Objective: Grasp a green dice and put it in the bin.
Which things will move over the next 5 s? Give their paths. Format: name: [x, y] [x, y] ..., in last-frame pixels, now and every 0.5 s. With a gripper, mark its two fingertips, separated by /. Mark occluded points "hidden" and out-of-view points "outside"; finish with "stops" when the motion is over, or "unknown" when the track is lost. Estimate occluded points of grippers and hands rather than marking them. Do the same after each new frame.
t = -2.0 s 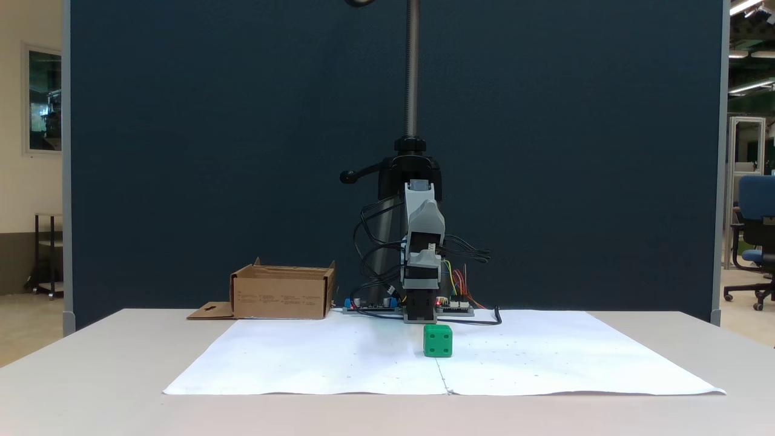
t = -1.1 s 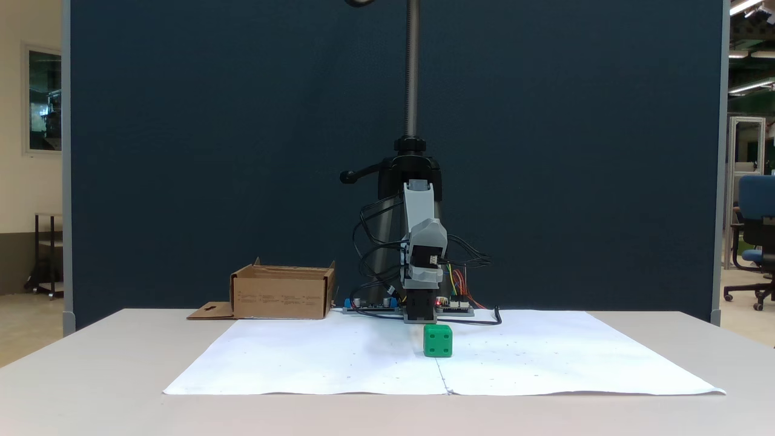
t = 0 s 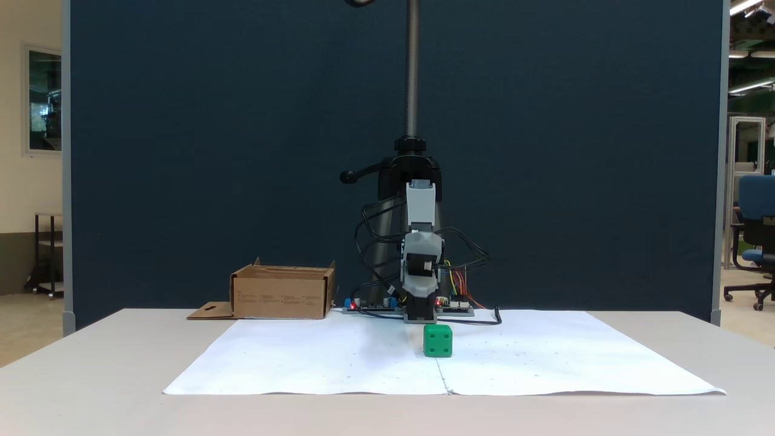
gripper: [430, 223]/[428, 264] [423, 221]/[421, 257] [433, 274]/[431, 286] [436, 298]/[434, 303] [432, 300]/[432, 305] [437, 325]/[438, 323] [450, 339]/[450, 334] [450, 355]/[450, 346] [449, 363]/[449, 352] stops

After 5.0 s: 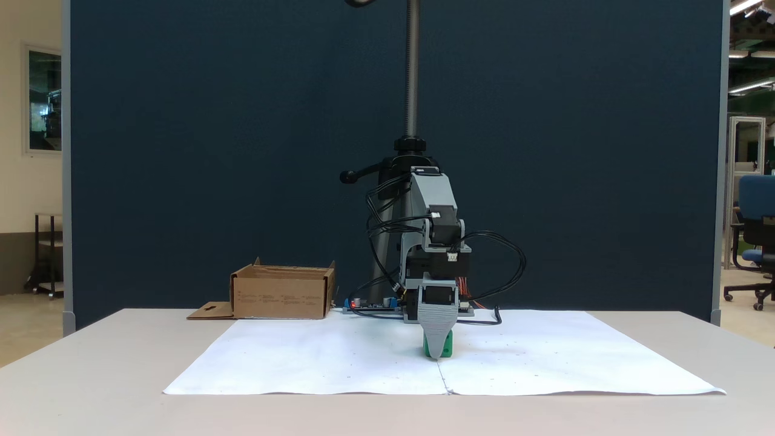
green dice: [438, 340] [433, 335] [395, 298] [309, 241] [284, 238] [288, 251] hidden hidden hidden hidden hidden
gripper: [446, 367]/[447, 356] [446, 366]/[447, 360] [375, 303]/[386, 308] [269, 225]/[283, 238] [257, 222]/[270, 233] [261, 260]/[275, 267] [246, 257]/[268, 269] [227, 210]/[244, 232] [284, 160]/[301, 197] [394, 222]/[402, 256] [426, 283]/[427, 313]

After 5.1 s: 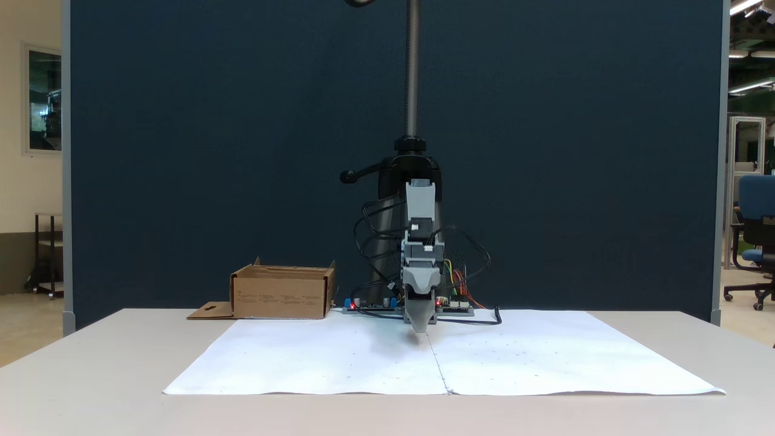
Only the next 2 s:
gripper: [428, 281]/[427, 313] [432, 264]/[429, 301] [431, 227]/[430, 267] [431, 212]/[429, 252] [432, 212]/[430, 252]

